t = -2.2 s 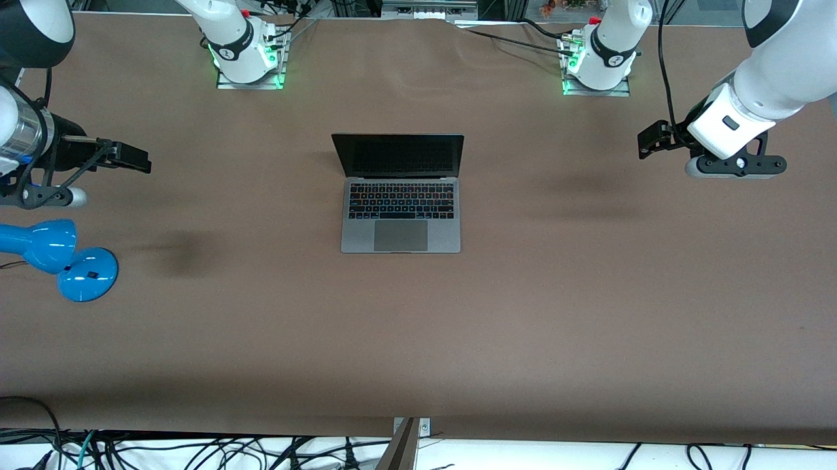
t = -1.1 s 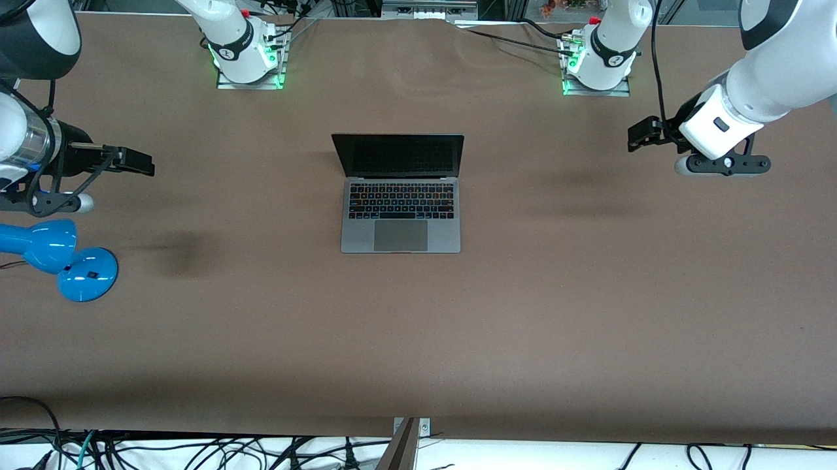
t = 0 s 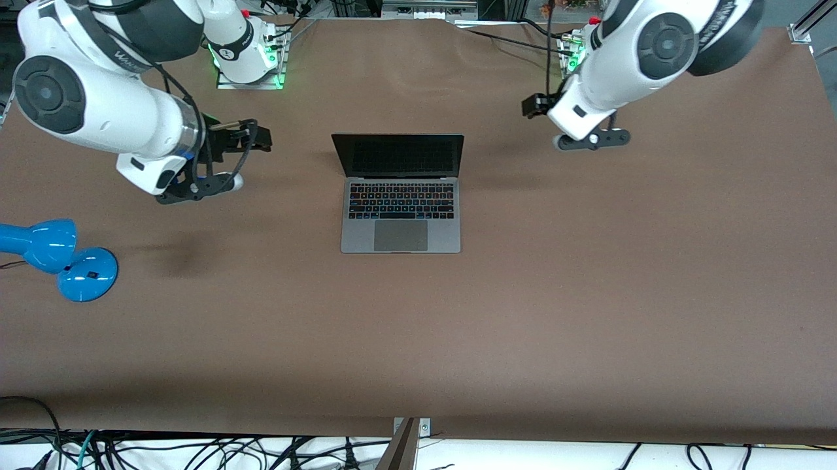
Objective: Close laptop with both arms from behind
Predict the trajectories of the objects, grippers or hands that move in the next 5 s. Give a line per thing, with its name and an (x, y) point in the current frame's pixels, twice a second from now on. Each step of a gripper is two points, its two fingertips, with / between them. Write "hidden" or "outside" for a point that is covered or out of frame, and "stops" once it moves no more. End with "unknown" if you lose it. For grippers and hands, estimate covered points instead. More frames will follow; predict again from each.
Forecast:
grey laptop: (399, 193) (399, 193) (399, 193) (399, 194) (399, 197) (400, 200) (400, 205) (400, 211) stops
robot's left gripper: (531, 114)/(573, 110) (494, 96)/(522, 92) (476, 96)/(477, 96) (460, 103)/(460, 103) (452, 113)/(452, 113) (448, 121)/(449, 121) (453, 144)/(454, 144) (456, 160)/(456, 160) (457, 176)/(457, 176) (457, 194)/(458, 194) (458, 208)/(458, 207)
robot's right gripper: (222, 157)/(266, 147) (291, 132)/(334, 127) (335, 111)/(350, 110) (351, 111)/(354, 111) (346, 121)/(349, 121) (342, 135)/(345, 135) (341, 149)/(344, 149) (344, 166)/(347, 165) (342, 182)/(345, 182) (340, 196)/(343, 196) (345, 210)/(348, 210)

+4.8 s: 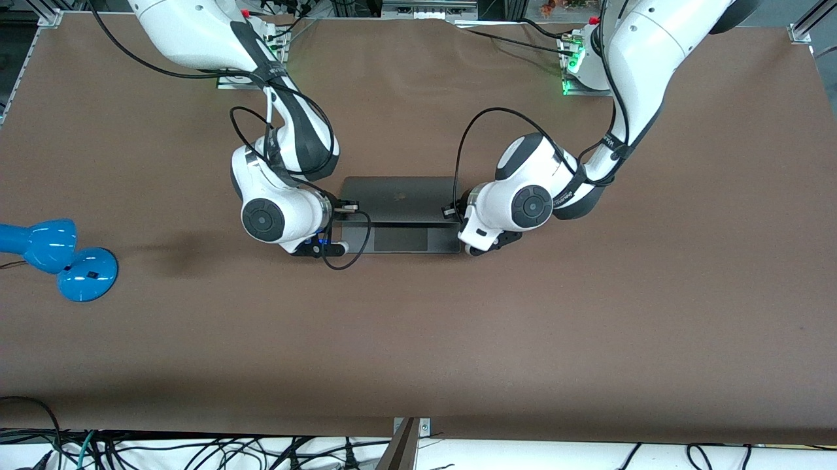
robot's left gripper: (456, 204)/(456, 204) (455, 214)/(455, 214) (455, 218)/(455, 218) (454, 223)/(454, 223) (456, 227)/(456, 227) (456, 227)/(456, 227) (458, 234)/(466, 231) (487, 224)/(523, 216) (534, 193)/(576, 185) (591, 169)/(639, 165) (651, 146)/(702, 145)
robot's right gripper: (344, 205)/(347, 205) (345, 219)/(348, 219) (348, 232)/(351, 232) (350, 238)/(352, 238) (351, 241)/(353, 241) (352, 244)/(354, 243) (338, 241)/(352, 240) (284, 244)/(321, 242) (169, 221)/(215, 225) (108, 196)/(159, 202) (71, 170)/(125, 176)

